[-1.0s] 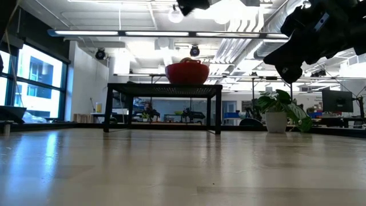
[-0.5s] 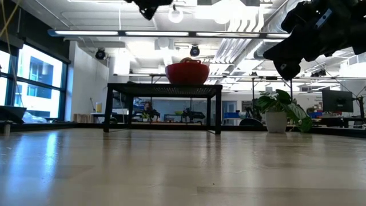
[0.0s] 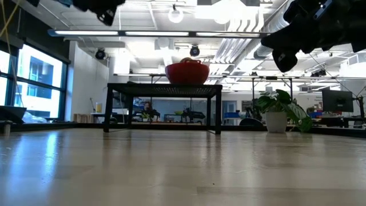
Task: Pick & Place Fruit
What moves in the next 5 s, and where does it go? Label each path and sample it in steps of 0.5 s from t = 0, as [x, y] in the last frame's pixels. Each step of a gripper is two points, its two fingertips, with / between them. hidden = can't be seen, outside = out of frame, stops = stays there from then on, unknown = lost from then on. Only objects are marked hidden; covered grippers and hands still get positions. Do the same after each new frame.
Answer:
robot's left gripper: [127, 0]/[127, 0] [96, 1]/[96, 1] [83, 14]/[83, 14] [84, 23]/[84, 23] [88, 40]/[88, 40] [89, 45]/[89, 45] [89, 46]/[89, 46] [89, 47]/[89, 47] [89, 47]/[89, 47] stops
robot's right gripper: [261, 41]/[261, 41] [262, 33]/[262, 33] [265, 24]/[264, 24] [276, 7]/[276, 7] outside [295, 2]/[295, 2] [301, 4]/[301, 5] [297, 19]/[297, 19] [291, 38]/[291, 38] [291, 48]/[291, 48] [291, 49]/[291, 49]

